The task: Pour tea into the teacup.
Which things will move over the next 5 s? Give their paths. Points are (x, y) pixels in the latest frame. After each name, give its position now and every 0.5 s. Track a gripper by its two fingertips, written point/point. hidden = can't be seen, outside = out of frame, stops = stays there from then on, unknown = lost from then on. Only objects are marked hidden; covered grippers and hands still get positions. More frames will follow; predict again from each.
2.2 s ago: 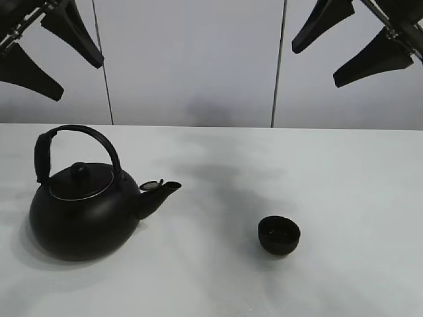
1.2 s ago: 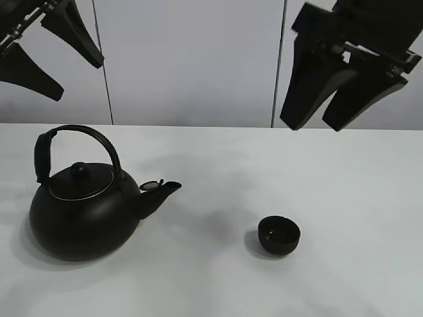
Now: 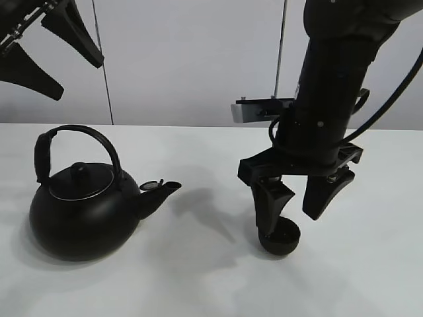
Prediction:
small black teacup: (279, 235) (279, 235) (279, 235) (277, 236) (270, 228) (252, 222) (229, 223) (221, 221) (224, 217) stops
right gripper: (266, 232)/(311, 217) (265, 233)/(310, 216) (259, 243)/(305, 223) (259, 251)/(300, 232) (253, 243)/(292, 230) (235, 237)/(274, 226) (211, 238)/(250, 227) (205, 236)/(243, 224) (207, 233)/(247, 220) (209, 207)/(255, 197) outside

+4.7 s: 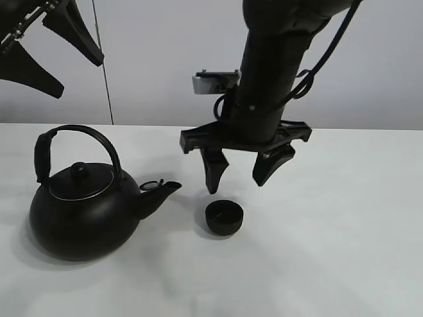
left gripper: (101, 62)/(61, 94) (101, 62)/(61, 94) (101, 62)/(61, 94) (101, 62)/(61, 94) (101, 62)/(61, 94) (101, 62)/(61, 94) (101, 62)/(61, 94) (101, 58)/(62, 88) (90, 43)/(51, 65) (73, 30)/(33, 40) outside

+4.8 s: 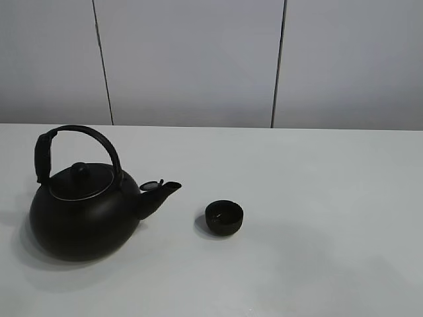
black teapot: (91, 202) (91, 202) (91, 202) (91, 202) (91, 202) (91, 202) (91, 202) (83, 201) (99, 196) (115, 190) (119, 181)
left gripper: outside outside outside (44, 140)/(13, 155) (56, 164)/(14, 148) (55, 154)/(32, 175) (63, 155)/(48, 178) (58, 152)/(49, 179) (76, 144)/(68, 169) (94, 137)/(86, 160) (98, 129)/(97, 148)

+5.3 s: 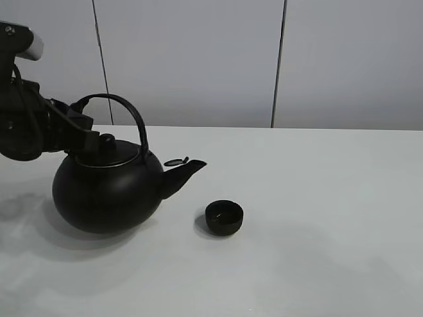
black teapot: (114, 174) (106, 176) (111, 166) (116, 172) (122, 176) (130, 165) (133, 182) (135, 174) (131, 177) stops
left gripper: (93, 124)/(98, 141) (87, 125)/(92, 144) (89, 118)/(98, 132) (96, 122)/(104, 139) (102, 125)/(110, 142) (108, 117)/(120, 130) (119, 130)/(127, 153) (123, 122)/(129, 148) stops

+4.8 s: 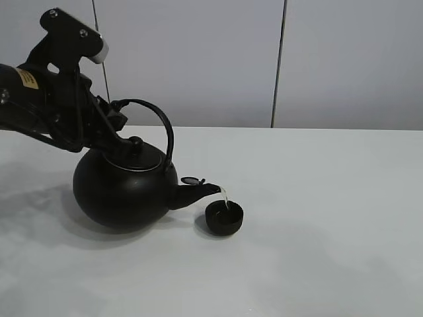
black teapot: (131, 175) (130, 175) (119, 175) (94, 173) (69, 170) (54, 176) (56, 195) (54, 199) (54, 200) (58, 203) (60, 205)
left gripper: (125, 122)/(131, 149) (125, 123)/(130, 150) (111, 122)/(115, 149) (78, 122)/(79, 146) (44, 121)/(43, 143) (25, 127)/(21, 148) (31, 144)/(22, 169) (29, 150)/(21, 174) (29, 150)/(22, 176) (34, 152)/(25, 181) (37, 157)/(24, 187)

